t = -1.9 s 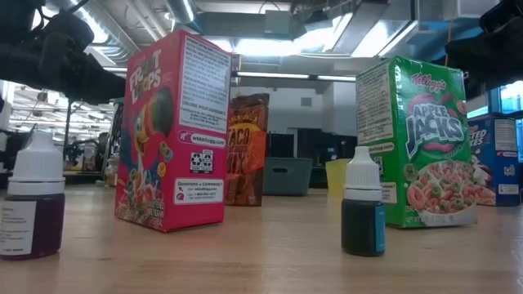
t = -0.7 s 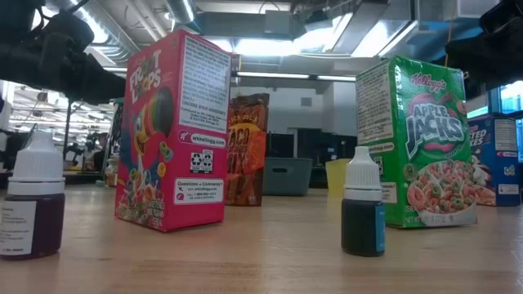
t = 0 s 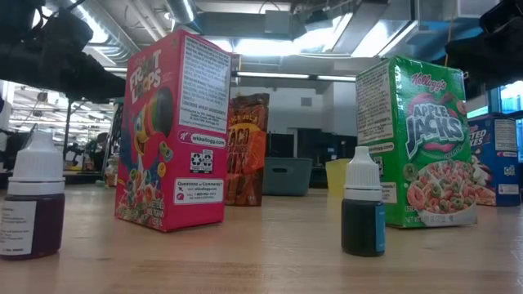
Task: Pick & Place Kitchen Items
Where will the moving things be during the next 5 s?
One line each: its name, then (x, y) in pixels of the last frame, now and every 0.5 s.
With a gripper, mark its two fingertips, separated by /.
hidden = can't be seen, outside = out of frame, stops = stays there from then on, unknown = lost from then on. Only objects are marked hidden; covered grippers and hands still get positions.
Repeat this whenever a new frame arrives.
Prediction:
robot's left gripper: (143, 100)/(143, 100) (146, 86)/(146, 86) (147, 61)/(147, 60) (154, 29)/(149, 19) (188, 1)/outside (220, 37)/(209, 24) (244, 88)/(235, 78) (246, 77)/(230, 72) (251, 80)/(238, 75) (251, 107)/(237, 103) (250, 124)/(237, 121)
robot's right gripper: (448, 47)/(448, 47) (448, 44)/(448, 44) (448, 44)/(448, 44) (433, 52)/(433, 52) (433, 53)/(433, 53) (433, 53)/(433, 53) (433, 53)/(433, 53) (435, 53)/(434, 53) (432, 65)/(432, 65) stops

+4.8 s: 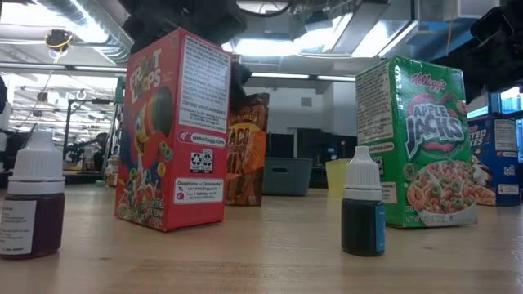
taco seasoning packet: (239, 150) (239, 150) (241, 152) (243, 145) (244, 99) (231, 86) (221, 104) (221, 117) (221, 133) stops
robot's left gripper: (251, 124)/(236, 121) (246, 127)/(237, 124) (241, 129)/(240, 129) (244, 120)/(244, 120) (246, 73)/(246, 73) (232, 75)/(232, 75) (228, 92)/(228, 92) (226, 105)/(226, 105) (223, 123)/(223, 123) stops
robot's right gripper: (432, 65)/(432, 65) (432, 65)/(432, 65) (432, 65)/(432, 65) (432, 65)/(432, 65) (432, 65)/(431, 65) (428, 67)/(428, 67) (435, 64)/(435, 64) (440, 72)/(439, 72) stops

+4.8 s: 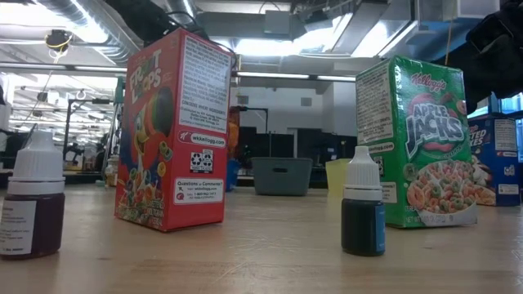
taco seasoning packet: (220, 136) (219, 137) (219, 146) (218, 154) (218, 156) stops
robot's left gripper: (220, 124)/(220, 124) (218, 126)/(218, 126) (219, 136)/(219, 136) (219, 146)/(219, 146) (217, 148)/(217, 148) (217, 149)/(217, 149) (220, 148)/(220, 148) (221, 140)/(221, 140) stops

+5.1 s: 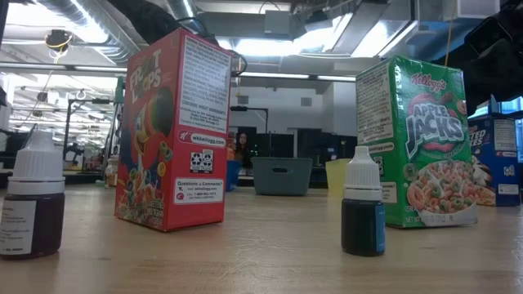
robot's left gripper: (222, 139)/(222, 139) (222, 128)/(222, 129) (225, 72)/(225, 71) (219, 24)/(218, 22) outside outside outside outside outside stops
robot's right gripper: (438, 78)/(438, 78) (438, 78)/(438, 78) (437, 58)/(437, 58) (441, 27)/(435, 32) outside/(417, 16) (406, 10)/(390, 27) (369, 81)/(365, 89) (382, 99)/(379, 107) (382, 129)/(377, 132) (385, 144)/(380, 145) (382, 144)/(378, 145)

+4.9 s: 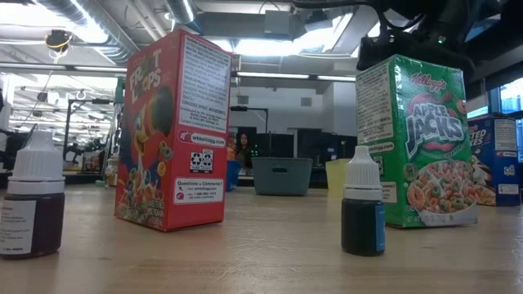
orange squeeze bottle with yellow tip: hidden hidden (352, 91) (326, 81) (297, 100) (287, 136) (290, 150) (290, 156) (290, 158) stops
robot's right gripper: (383, 145)/(379, 145) (382, 143)/(378, 144) (362, 88)/(360, 92) (322, 57)/(323, 62) (295, 84)/(298, 88) (286, 126)/(288, 127) (289, 131)/(292, 132) (288, 139)/(291, 140) (288, 141)/(291, 142) stops

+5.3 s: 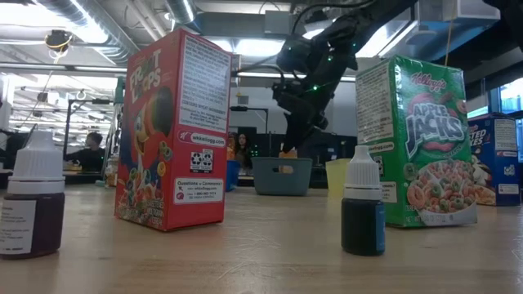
robot's right gripper: (285, 152)/(289, 153) (285, 152)/(289, 153) (284, 152)/(289, 152) (283, 153)/(290, 153) (284, 152)/(291, 150) (289, 113)/(293, 115) (366, 92)/(355, 97) (380, 76)/(368, 86) (411, 42)/(383, 66) (425, 36)/(380, 60) (430, 60)/(382, 81)

